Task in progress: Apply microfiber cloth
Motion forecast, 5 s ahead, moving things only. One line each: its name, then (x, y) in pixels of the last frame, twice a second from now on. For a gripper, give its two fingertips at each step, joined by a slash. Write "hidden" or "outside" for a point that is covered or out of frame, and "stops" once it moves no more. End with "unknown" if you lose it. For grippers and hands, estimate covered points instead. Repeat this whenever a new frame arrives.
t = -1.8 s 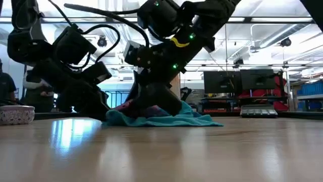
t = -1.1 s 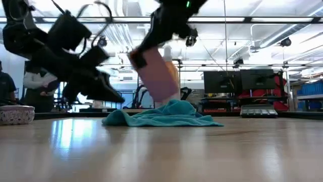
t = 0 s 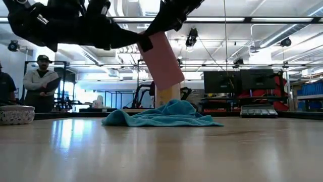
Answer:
pink smartphone: (160, 60) (152, 58) (143, 56) (121, 65) (96, 85) (92, 94) (95, 97) (103, 95) (114, 89) (123, 88) (127, 83)
teal microfiber cloth: (163, 116) (163, 116) (163, 116) (163, 116) (163, 116) (163, 117) (169, 110) (161, 100) (143, 92) (138, 93) (142, 90)
left gripper: (145, 40)/(143, 36) (139, 40)/(137, 35) (133, 39)/(130, 33) (117, 48)/(116, 43) (98, 67)/(99, 62) (94, 75)/(96, 71) (97, 78)/(98, 74) (103, 77)/(104, 72) (111, 73)/(112, 68) (115, 71)/(116, 67) (118, 65)/(119, 61)
right gripper: (145, 49)/(142, 38) (156, 45)/(155, 38) (167, 41)/(168, 37) (180, 73)/(175, 69) (182, 96)/(175, 89) (177, 110)/(171, 105) (180, 95)/(175, 92) (166, 73)/(163, 69) (137, 60)/(135, 56) (119, 63)/(118, 59) (118, 59)/(117, 55)

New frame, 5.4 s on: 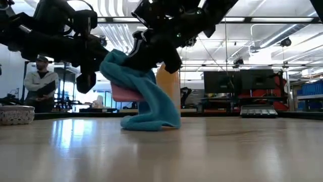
pink smartphone: (129, 84) (127, 81) (124, 78) (128, 74) (131, 68) (133, 65) (135, 62) (137, 53) (136, 48) (133, 42) (131, 38)
teal microfiber cloth: (143, 92) (136, 88) (129, 84) (124, 78) (126, 61) (127, 55) (127, 54) (128, 44) (130, 40) (134, 48) (137, 59)
left gripper: (120, 66)/(121, 62) (120, 63)/(120, 59) (121, 60)/(120, 55) (125, 56)/(124, 52) (125, 52)/(124, 48) (126, 50)/(125, 45) (126, 47)/(126, 43) (126, 38)/(125, 34) (125, 34)/(124, 29) (121, 28)/(120, 24) (119, 25)/(118, 21)
right gripper: (123, 66)/(122, 61) (125, 58)/(124, 53) (126, 50)/(125, 46) (124, 48)/(123, 43) (123, 54)/(122, 50) (119, 56)/(118, 51) (116, 53)/(116, 49) (127, 43)/(126, 39) (137, 37)/(136, 33) (142, 40)/(141, 36) (139, 43)/(138, 38)

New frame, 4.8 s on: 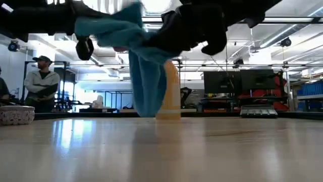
pink smartphone: (130, 36) (132, 41) (139, 41) (141, 42) (157, 59) (169, 75) (172, 78) (171, 78) (168, 78) (165, 75) (163, 68)
teal microfiber cloth: (137, 57) (136, 62) (152, 59) (189, 75) (194, 84) (194, 83) (196, 90) (197, 98) (189, 91) (185, 87) (187, 88)
left gripper: (117, 23)/(116, 19) (121, 28)/(120, 23) (125, 31)/(124, 27) (127, 34)/(125, 29) (144, 51)/(141, 45) (162, 75)/(163, 70) (165, 79)/(168, 73) (164, 78)/(167, 72) (161, 79)/(164, 72) (159, 76)/(161, 69) (156, 68)/(157, 60)
right gripper: (143, 45)/(143, 41) (132, 38)/(132, 34) (153, 37)/(152, 33) (186, 44)/(185, 40) (193, 51)/(191, 47) (190, 55)/(188, 51) (194, 67)/(192, 64) (195, 77)/(192, 74) (172, 67)/(170, 63) (161, 61)/(160, 57) (169, 61)/(168, 57)

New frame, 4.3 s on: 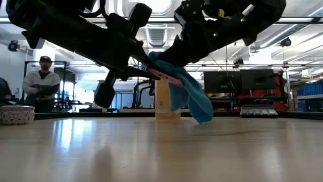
pink smartphone: (166, 77) (164, 71) (162, 65) (159, 58) (159, 59) (165, 66) (162, 80) (152, 86) (142, 79) (122, 81) (94, 92)
teal microfiber cloth: (184, 87) (186, 88) (188, 89) (190, 90) (188, 90) (187, 91) (184, 77) (220, 87) (230, 97) (208, 102) (188, 111)
left gripper: (160, 79)/(163, 72) (157, 71)/(158, 64) (154, 63)/(154, 55) (150, 55)/(150, 47) (151, 55)/(150, 48) (161, 60)/(158, 52) (160, 73)/(157, 66) (149, 79)/(147, 72) (139, 72)/(136, 64) (120, 74)/(117, 67) (94, 87)/(90, 82)
right gripper: (158, 61)/(156, 57) (166, 61)/(165, 57) (174, 62)/(173, 58) (182, 62)/(181, 58) (178, 60)/(177, 56) (178, 62)/(177, 57) (171, 46)/(170, 41) (214, 47)/(212, 42) (220, 63)/(218, 59) (189, 79)/(187, 75) (158, 101)/(156, 97)

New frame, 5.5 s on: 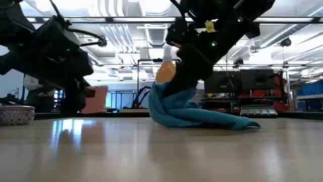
pink smartphone: (94, 100) (131, 92) (158, 98) (169, 101) (174, 103) (175, 105) (173, 111) (171, 118) (170, 123) stops
teal microfiber cloth: (192, 110) (211, 99) (240, 87) (277, 92) (289, 103) (289, 109) stops
left gripper: (95, 94)/(92, 88) (124, 82)/(120, 75) (152, 94)/(147, 86) (157, 103)/(151, 96) (159, 108)/(153, 101) (158, 109)/(153, 103) (144, 114)/(141, 109) (129, 120)/(129, 115) (113, 119)/(115, 115) (94, 93)/(97, 89) (91, 84)/(93, 79)
right gripper: (164, 98)/(161, 94) (204, 73)/(202, 69) (238, 48)/(235, 43) (273, 61)/(269, 58) (291, 86)/(287, 83) (295, 105)/(291, 103) (279, 94)/(274, 92) (262, 83)/(256, 80) (248, 73)/(241, 70) (242, 67)/(239, 64) (258, 62)/(255, 60)

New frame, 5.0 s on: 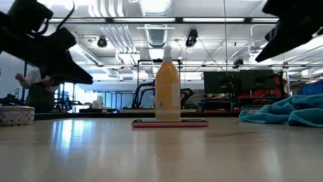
left gripper: (91, 84)/(93, 79) (92, 75)/(93, 71) (92, 66)/(94, 62) (93, 58)/(94, 54) (93, 53)/(94, 49) (88, 55)/(89, 51) (85, 56)/(86, 53) (87, 54)/(88, 51) (88, 56)/(89, 53) (89, 64)/(90, 60) (89, 68)/(90, 65)
right gripper: (258, 62)/(255, 60) (259, 52)/(257, 49) (261, 42)/(259, 39) (262, 32)/(261, 29) (256, 46)/(255, 43) (254, 51)/(253, 48) stops

